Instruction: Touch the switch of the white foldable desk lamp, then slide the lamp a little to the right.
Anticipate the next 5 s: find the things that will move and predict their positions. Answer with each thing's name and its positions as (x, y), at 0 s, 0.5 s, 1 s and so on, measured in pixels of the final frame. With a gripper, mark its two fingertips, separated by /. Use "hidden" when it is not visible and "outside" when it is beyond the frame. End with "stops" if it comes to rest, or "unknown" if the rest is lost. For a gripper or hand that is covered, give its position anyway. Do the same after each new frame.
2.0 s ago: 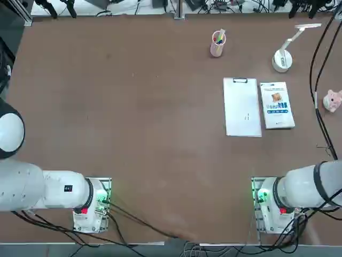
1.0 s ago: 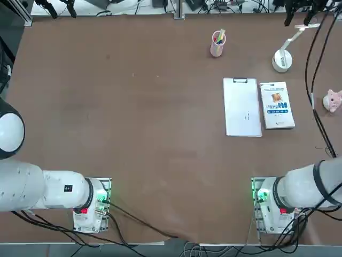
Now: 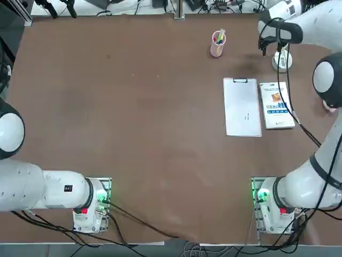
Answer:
right gripper: (264, 55)/(279, 52) (265, 60)/(278, 57) (266, 63)/(276, 59) (266, 64)/(273, 61) (266, 64)/(270, 63) (265, 66)/(267, 65) (264, 67)/(267, 66) (264, 67)/(267, 66) (268, 60)/(271, 59) (272, 53)/(276, 53) (275, 49)/(280, 48)

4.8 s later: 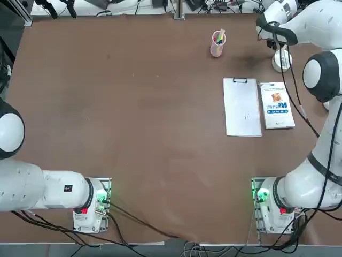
white foldable desk lamp: (290, 49) (290, 49) (290, 49) (290, 49) (290, 49) (290, 49) (290, 49) (291, 50) (293, 51) (300, 51) (311, 55)
right gripper: (274, 50)/(278, 49) (276, 48)/(283, 47) (278, 46)/(288, 44) (279, 46)/(291, 44) (279, 48)/(293, 46) (282, 49)/(292, 47) (284, 49)/(291, 47) (286, 49)/(290, 48) (288, 48)/(292, 47) (298, 48)/(301, 48) (310, 53)/(314, 53)

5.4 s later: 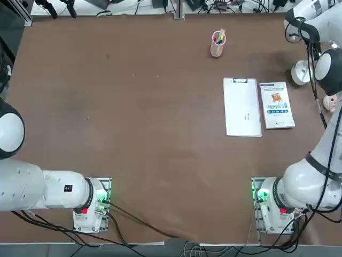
right gripper: (313, 58)/(317, 58) (313, 61)/(316, 61) (310, 63)/(315, 63) (307, 62)/(316, 62) (302, 58)/(318, 58) (297, 44)/(315, 44) (292, 28)/(311, 27) (289, 15)/(310, 13) (296, 20)/(318, 17) (300, 21)/(323, 18) (298, 15)/(321, 14)

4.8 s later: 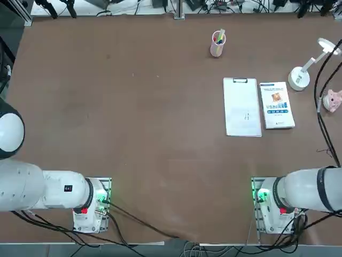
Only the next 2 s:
right gripper: (299, 18)/(323, 16) (296, 12)/(320, 12) (295, 9)/(319, 10) (298, 14)/(320, 17) (298, 16)/(320, 19)

